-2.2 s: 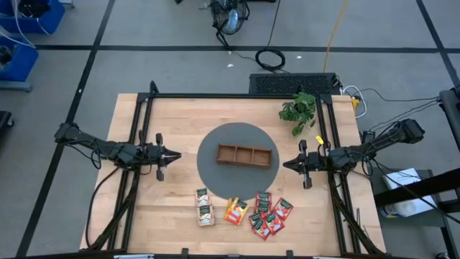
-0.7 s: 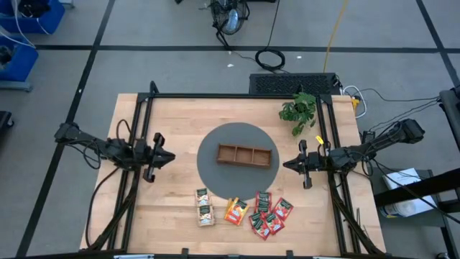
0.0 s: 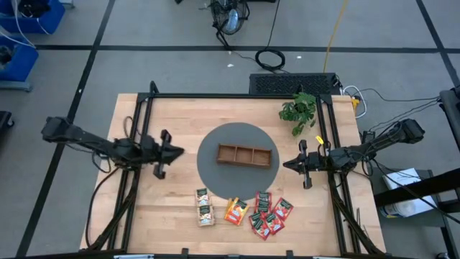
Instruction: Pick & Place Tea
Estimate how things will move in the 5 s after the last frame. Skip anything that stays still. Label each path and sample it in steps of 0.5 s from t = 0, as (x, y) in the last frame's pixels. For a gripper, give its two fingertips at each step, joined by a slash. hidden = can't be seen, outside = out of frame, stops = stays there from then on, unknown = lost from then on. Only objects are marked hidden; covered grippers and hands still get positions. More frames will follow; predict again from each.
robot's left gripper: (187, 150)/(187, 152) (239, 169)/(239, 171) (262, 209)/(261, 211) (266, 221)/(266, 223) (263, 221)/(263, 223) (264, 217)/(264, 218) (264, 216)/(264, 218) (265, 214)/(264, 216) (265, 212)/(265, 213) (252, 236)/(252, 237) (256, 228)/(256, 230)
robot's right gripper: (283, 165)/(283, 165) (283, 165)/(283, 165) (283, 181)/(283, 181) (285, 200)/(284, 198) (276, 207)/(272, 198) (271, 216)/(268, 207) (270, 213)/(268, 204) (271, 212)/(269, 203) (271, 215)/(269, 206) (270, 213)/(268, 205) (268, 215)/(265, 206)

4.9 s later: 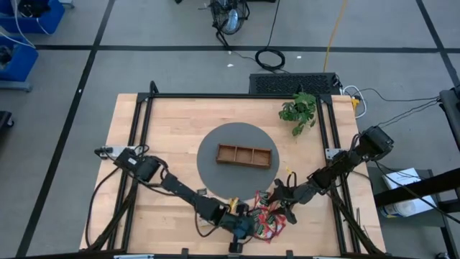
red tea packet: (263, 202) (265, 202) (266, 203) (267, 204) (270, 201) (270, 181) (269, 161) (267, 153) (264, 152) stops
red tea packet: (276, 225) (281, 229) (283, 231) (285, 232) stops
red tea packet: (262, 219) (267, 218) (270, 217) (272, 217) (275, 219) stops
robot's left gripper: (254, 233)/(254, 235) (260, 221)/(260, 223) (261, 219)/(261, 221) (262, 217)/(262, 219) (262, 216)/(262, 218) (262, 214)/(262, 216) (256, 211)/(255, 213) (247, 207)/(247, 209) stops
robot's right gripper: (267, 213)/(265, 204) (271, 215)/(269, 207) (270, 214)/(268, 205) (272, 212)/(271, 208) (270, 205)/(270, 205) (273, 190)/(273, 190) (268, 163)/(268, 163) (262, 146)/(262, 146) (260, 149)/(260, 149) (262, 149)/(262, 149) (264, 150)/(264, 150)

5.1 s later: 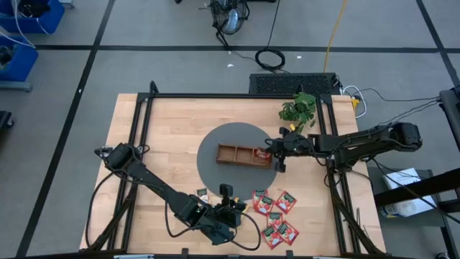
robot's left gripper: (246, 205)/(246, 207) (248, 201)/(248, 203) (248, 199)/(248, 201) (231, 179)/(232, 181) (213, 159)/(214, 160) (215, 155)/(216, 156) (215, 154)/(216, 155) (220, 160)/(221, 161) (223, 162)/(224, 164) (228, 184)/(228, 186) (233, 214)/(233, 215)
robot's right gripper: (265, 149)/(265, 149) (265, 150)/(265, 148) (264, 151)/(265, 144) (268, 174)/(268, 173) (271, 177)/(271, 177) (269, 178)/(269, 178) (267, 175)/(267, 175) (267, 169)/(267, 169) (269, 162)/(269, 162) (266, 176)/(265, 175) (256, 214)/(254, 209)

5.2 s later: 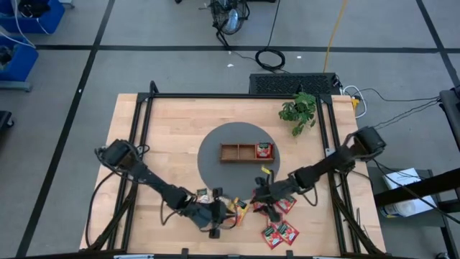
yellow tea packet: (236, 212) (236, 212) (237, 211) (238, 211) (239, 210) (238, 210) (238, 210) (237, 210) (238, 210) (240, 209) (249, 206)
robot's left gripper: (236, 214)/(236, 216) (235, 216)/(235, 218) (234, 209)/(234, 210) (233, 208)/(233, 210) (234, 207)/(234, 209) (234, 207)/(234, 209) (234, 206)/(234, 207) (234, 205)/(235, 207) (234, 205)/(234, 207) (238, 203)/(238, 205) (242, 203)/(243, 205)
robot's right gripper: (251, 211)/(249, 204) (248, 207)/(246, 200) (247, 204)/(245, 197) (250, 209)/(247, 202) (252, 208)/(248, 201) (251, 211)/(247, 205) (246, 209)/(243, 203) (247, 211)/(246, 208) (245, 207)/(244, 206) (244, 200)/(244, 200) (254, 204)/(254, 204)

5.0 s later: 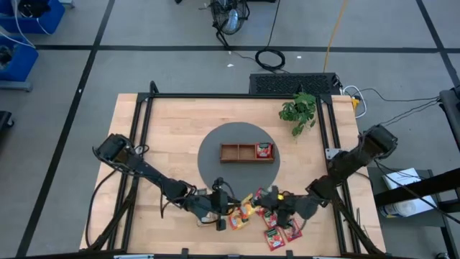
yellow tea packet: (249, 206) (265, 221) (264, 222) (259, 224) (257, 221) (253, 218) (250, 218) (244, 218) hidden hidden hidden
robot's left gripper: (242, 203)/(243, 205) (249, 198)/(250, 208) (249, 208)/(245, 225) (258, 222)/(251, 239) (261, 222)/(258, 232) (260, 224)/(260, 225) (262, 216)/(261, 217) (261, 206)/(261, 206) (258, 202)/(258, 202) (257, 197)/(258, 198) (256, 197)/(256, 197)
robot's right gripper: (254, 204)/(254, 204) (275, 221)/(275, 221) (270, 223)/(270, 223) (264, 220)/(264, 220) (263, 218)/(263, 218) (262, 216)/(262, 216) (279, 210)/(280, 207) (277, 194)/(277, 189) (270, 206)/(268, 196) (262, 200)/(260, 186) (257, 201)/(255, 192)

